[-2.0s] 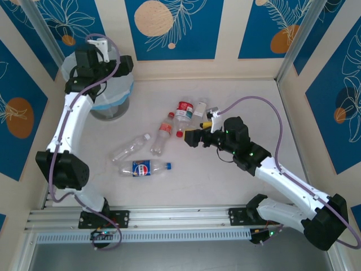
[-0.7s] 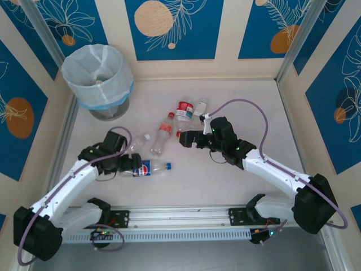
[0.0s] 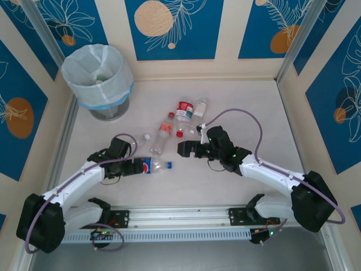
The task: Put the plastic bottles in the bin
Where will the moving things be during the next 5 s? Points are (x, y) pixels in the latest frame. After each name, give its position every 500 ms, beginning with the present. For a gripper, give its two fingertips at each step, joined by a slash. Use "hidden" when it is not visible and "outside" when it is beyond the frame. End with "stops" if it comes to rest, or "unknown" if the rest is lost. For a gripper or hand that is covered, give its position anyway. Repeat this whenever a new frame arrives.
Pepsi bottle with blue cap: (144, 166) (147, 164) (147, 163) (149, 163) (157, 164) (172, 162) (179, 161) (178, 160) (173, 158) stops
robot's left gripper: (120, 172)/(139, 168) (128, 172)/(146, 169) (131, 174)/(151, 172) (120, 164)/(139, 160) (133, 165)/(151, 162) (153, 170)/(170, 172) (143, 150)/(161, 153) (157, 153)/(173, 156) (159, 163)/(175, 166) (154, 160)/(173, 164) (160, 157)/(179, 163)
robot's right gripper: (178, 147)/(193, 146) (175, 159)/(190, 160) (174, 165)/(186, 166) (165, 168)/(178, 167) (167, 165)/(179, 165) (183, 160)/(196, 161) (190, 168)/(194, 168) (190, 168)/(190, 168) (180, 158)/(180, 158) (186, 150)/(195, 151) (200, 146)/(219, 150)

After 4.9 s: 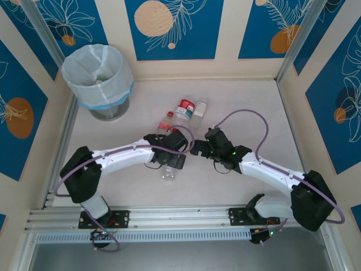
Pepsi bottle with blue cap: (170, 158) (170, 158) (171, 158) (174, 157) (177, 150) (164, 127) (146, 98) (114, 57) (89, 42) (82, 48) (85, 58)
robot's left gripper: (159, 156)/(178, 162) (161, 161)/(180, 166) (162, 162)/(179, 166) (167, 162)/(180, 165) (169, 155)/(182, 159) (161, 137)/(173, 140) (142, 107)/(154, 109) (111, 66)/(125, 66) (81, 53)/(94, 51) (74, 56)/(87, 56) (75, 65)/(90, 64)
robot's right gripper: (194, 146)/(213, 148) (210, 148)/(227, 154) (209, 152)/(226, 157) (206, 153)/(221, 155) (202, 152)/(217, 153) (197, 151)/(209, 150) (188, 142)/(200, 141) (175, 138)/(186, 134) (179, 142)/(192, 137) (183, 144)/(197, 139) (181, 144)/(195, 140)

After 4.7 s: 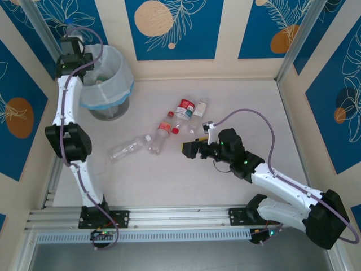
Pepsi bottle with blue cap: (80, 50) (88, 63) (96, 76) stops
clear unlabelled bottle with white cap: (129, 148) (129, 148) (129, 148) (129, 148) (129, 148) (129, 148) (129, 148) (131, 153) (133, 160) (136, 167) (140, 167)
robot's left gripper: (74, 60)/(87, 59) (73, 61)/(92, 60) (71, 50)/(93, 45) (100, 77)/(120, 72) (115, 113)/(133, 108) (113, 135)/(132, 129) (113, 142)/(132, 136) (115, 144)/(133, 139) (118, 155)/(135, 148) (126, 165)/(144, 159) (132, 167)/(152, 168)
robot's right gripper: (182, 145)/(196, 140) (180, 144)/(194, 140) (178, 144)/(192, 140) (176, 138)/(192, 140) (175, 137)/(191, 141) (175, 137)/(191, 140) (176, 137)/(192, 140) (178, 139)/(194, 142) (177, 140)/(193, 144) (174, 140)/(190, 144) (171, 138)/(187, 143)

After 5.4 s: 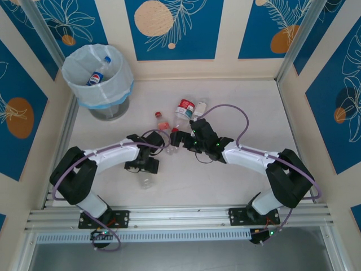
clear unlabelled bottle with white cap: (143, 167) (143, 167) (143, 166) (143, 158) (143, 144) (139, 127) (135, 102) (108, 56) (95, 36) (98, 50) (106, 61)
robot's left gripper: (133, 167)/(151, 170) (131, 169)/(148, 171) (135, 170)/(148, 171) (138, 164)/(149, 165) (138, 148)/(150, 150) (135, 132)/(147, 132) (131, 105)/(143, 105) (103, 59)/(117, 59) (88, 38)/(102, 38) (95, 54)/(107, 52) (97, 63)/(115, 60)
robot's right gripper: (171, 139)/(187, 143) (172, 139)/(188, 144) (171, 140)/(187, 143) (171, 144)/(187, 141) (171, 147)/(186, 139) (167, 145)/(183, 135) (166, 136)/(182, 127) (166, 135)/(182, 128) (168, 133)/(184, 128) (170, 134)/(186, 129) (173, 135)/(189, 131)

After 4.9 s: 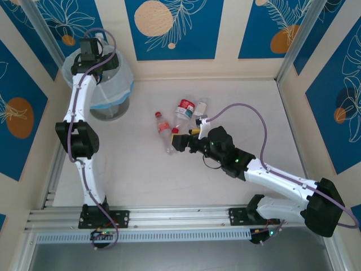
clear unlabelled bottle with white cap: (105, 59) (110, 69) stops
clear bottle with white label: (198, 116) (198, 116) (198, 116) (198, 116) (198, 116) (198, 116) (198, 116) (198, 116) (197, 115) (197, 112) (193, 106)
robot's left gripper: (98, 63)/(113, 59) (97, 62)/(117, 60) (99, 51)/(119, 47) (116, 81)/(135, 77) (107, 108)/(126, 103) (109, 120)/(128, 113) (109, 120)/(128, 113) (110, 121)/(128, 113) (110, 121)/(128, 113) (112, 122)/(130, 114) (125, 115)/(141, 109)
robot's right gripper: (173, 135)/(189, 131) (172, 137)/(188, 133) (180, 130)/(198, 130) (189, 126)/(207, 130) (184, 124)/(202, 129) (184, 122)/(200, 126) (193, 125)/(207, 127) (192, 128)/(205, 129) (193, 129)/(202, 129) (194, 126)/(203, 126) (190, 123)/(199, 123)

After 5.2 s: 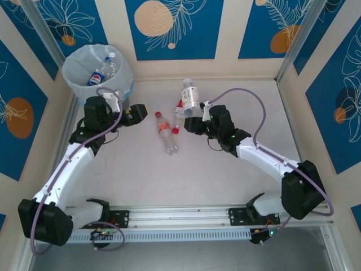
clear bottle with white label: (191, 103) (177, 102) (161, 107) (158, 108) (157, 108) (156, 107) (141, 96) (126, 84) (112, 76) (102, 74) (91, 72)
robot's left gripper: (133, 112)/(147, 109) (155, 109)/(167, 109) (155, 104)/(169, 101) (153, 106)/(167, 102) (154, 105)/(164, 102) (151, 105)/(162, 102) (145, 101)/(157, 99) (122, 91)/(134, 87) (102, 61)/(116, 57) (75, 48)/(90, 43) (71, 54)/(86, 52)
robot's right gripper: (186, 121)/(194, 121) (173, 122)/(178, 120) (159, 127)/(167, 122) (159, 127)/(167, 122) (157, 128)/(166, 123) (154, 132)/(172, 120) (165, 129)/(183, 118) (191, 119)/(209, 118) (195, 118)/(212, 121) (194, 122)/(210, 124) (200, 122)/(216, 125)

